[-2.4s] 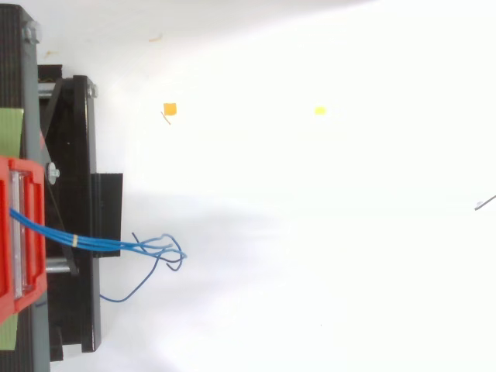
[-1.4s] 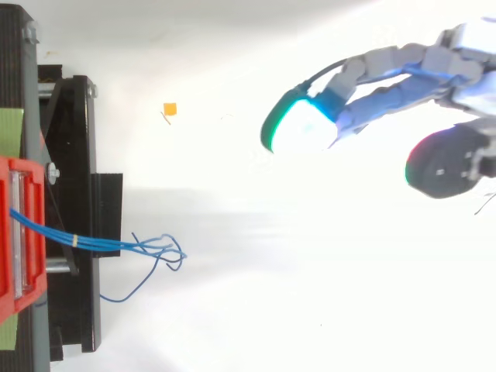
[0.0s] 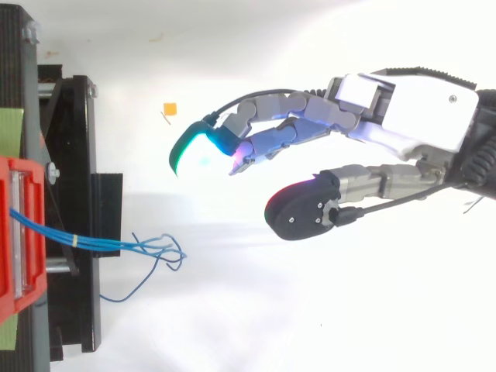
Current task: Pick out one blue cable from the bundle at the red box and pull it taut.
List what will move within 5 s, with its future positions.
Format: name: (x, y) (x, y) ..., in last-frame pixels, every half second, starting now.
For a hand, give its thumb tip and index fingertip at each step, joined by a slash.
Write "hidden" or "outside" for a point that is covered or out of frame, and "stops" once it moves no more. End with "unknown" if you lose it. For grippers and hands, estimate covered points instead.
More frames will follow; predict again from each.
robot hand: (263, 213)/(184, 177) (234, 215)/(162, 184) (204, 217)/(139, 192) (204, 236)/(136, 194) (169, 254)/(111, 211) (146, 287)/(83, 244) (140, 288)/(79, 265) (146, 299)/(88, 281) (144, 296)/(90, 283) (139, 291)/(90, 282) (134, 284)/(90, 281)

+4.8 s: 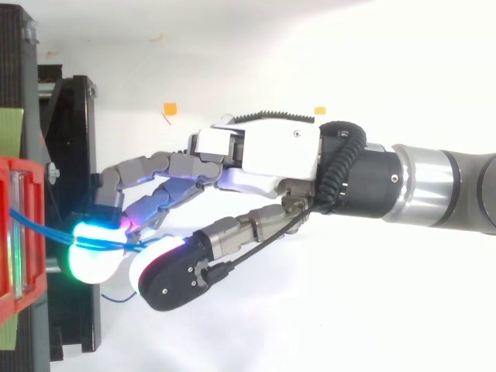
blue cable bundle: (109, 245) (110, 245) (111, 247) (113, 252) (111, 254) (109, 263) (111, 261) (112, 255) (122, 260) (128, 243) (133, 238)
robot hand: (136, 288)/(90, 281) (130, 279)/(90, 281) (123, 269)/(91, 282) (117, 258)/(91, 286) (119, 273)/(92, 288) (135, 298)/(99, 298) (125, 292)/(101, 298) (122, 285)/(104, 292) (145, 305)/(124, 304) (156, 298)/(135, 290) (165, 304)/(133, 283)

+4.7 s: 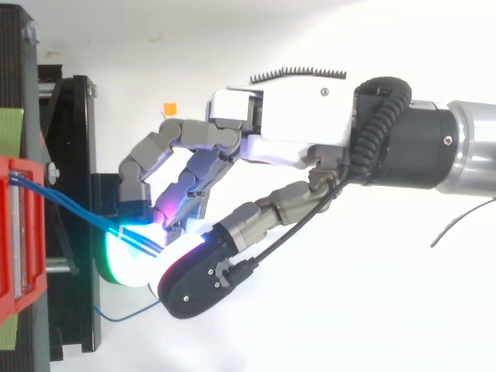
robot hand: (156, 295)/(133, 284) (171, 311)/(133, 283) (153, 282)/(135, 278) (164, 298)/(138, 278) (172, 309)/(136, 278) (160, 289)/(134, 277) (151, 272)/(134, 277) (158, 286)/(141, 276) (164, 295)/(147, 275) (160, 286)/(144, 275) (161, 290)/(141, 278)

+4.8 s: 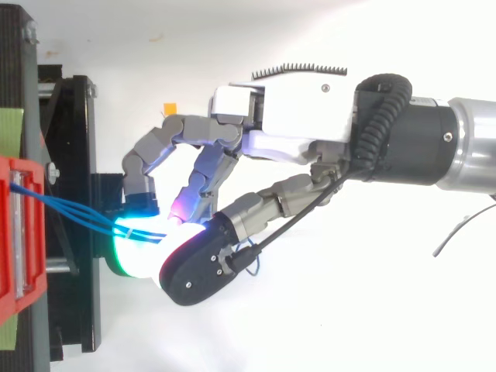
blue cable bundle: (139, 235) (138, 240) (137, 243) (135, 244) (134, 246) (135, 244) (136, 242) stops
robot hand: (158, 281)/(143, 275) (165, 302)/(140, 281) (172, 313)/(134, 281) (163, 298)/(125, 281) (152, 284)/(121, 282) (158, 298)/(126, 281) (164, 307)/(132, 280) (160, 299)/(132, 278) (149, 282)/(135, 276) (149, 284)/(138, 277) (156, 289)/(141, 277)

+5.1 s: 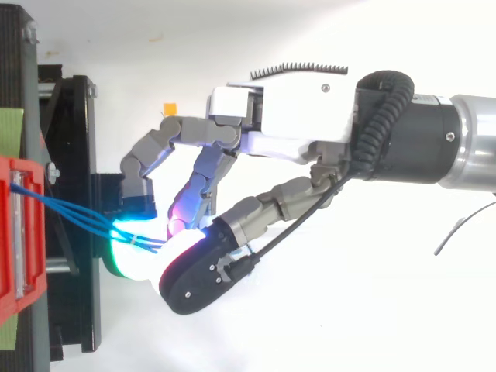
robot hand: (157, 291)/(141, 277) (151, 285)/(137, 278) (154, 288)/(140, 279) (163, 299)/(144, 279) (152, 279)/(139, 281) (156, 287)/(140, 279) (166, 301)/(144, 278) (166, 300)/(142, 277) (156, 283)/(136, 275) (155, 280)/(134, 274) (158, 283)/(135, 273)

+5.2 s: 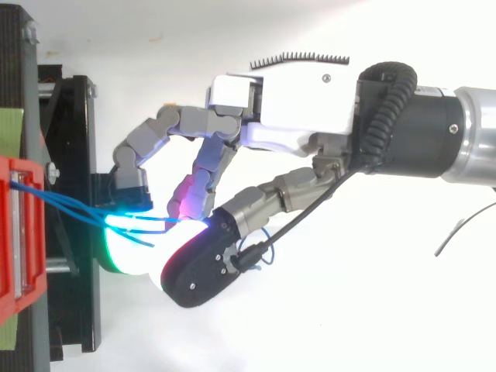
blue cable bundle: (141, 232) (143, 230) (139, 232) (139, 234) (140, 235) (142, 237) (141, 239) (140, 238) (139, 243) (138, 250) (137, 255)
robot hand: (160, 283)/(135, 272) (139, 250)/(134, 271) (140, 264)/(138, 270) (152, 283)/(141, 272) (160, 295)/(141, 273) (162, 297)/(135, 277) (142, 262)/(129, 277) (140, 271)/(131, 276) (151, 287)/(135, 277) (154, 294)/(139, 282) (158, 306)/(136, 286)

